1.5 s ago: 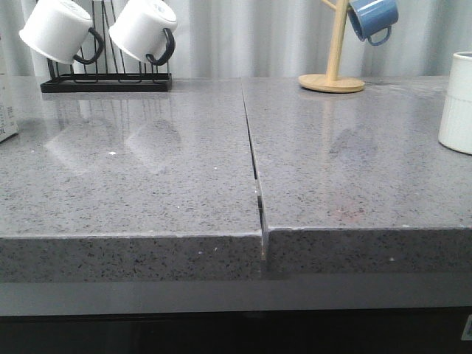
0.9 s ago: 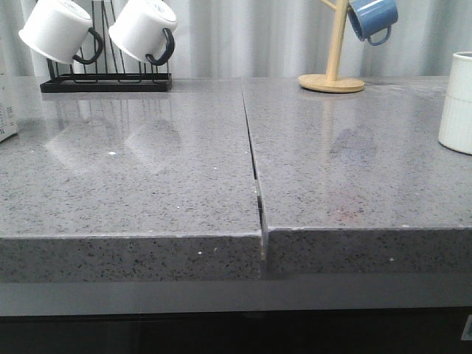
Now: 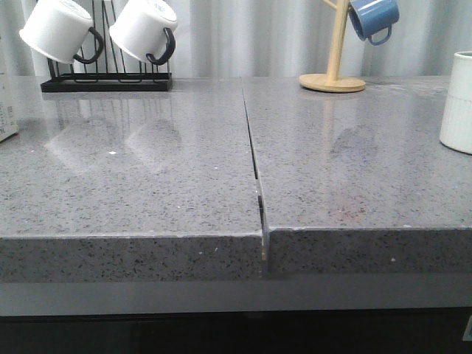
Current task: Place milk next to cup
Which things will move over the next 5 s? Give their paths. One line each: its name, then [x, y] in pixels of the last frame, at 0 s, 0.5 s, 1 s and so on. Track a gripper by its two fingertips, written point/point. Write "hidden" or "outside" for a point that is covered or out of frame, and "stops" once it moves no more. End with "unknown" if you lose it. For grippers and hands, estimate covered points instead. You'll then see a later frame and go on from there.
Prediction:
white HOME mug: [459, 103] [459, 103] [459, 103] [412, 89] [365, 74] [319, 60] [260, 99] [252, 104] stops
robot's right gripper: outside outside outside outside outside [360, 67]/[364, 67] [287, 104]/[299, 103] [320, 98]/[337, 97] outside outside outside

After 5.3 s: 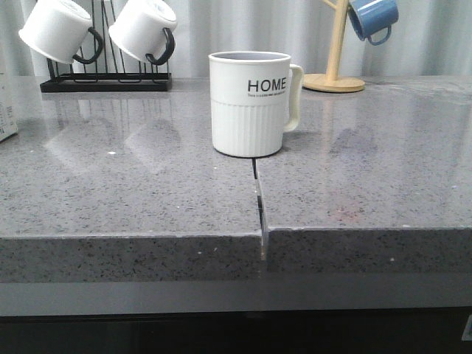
blue and white milk carton: [5, 97] [5, 97] [5, 97] [40, 37] [162, 62] [176, 71] stops
robot's left gripper: outside outside outside/[3, 52] outside [174, 29]/[211, 21] [189, 50]/[238, 40] [148, 36]/[200, 24] outside outside outside outside

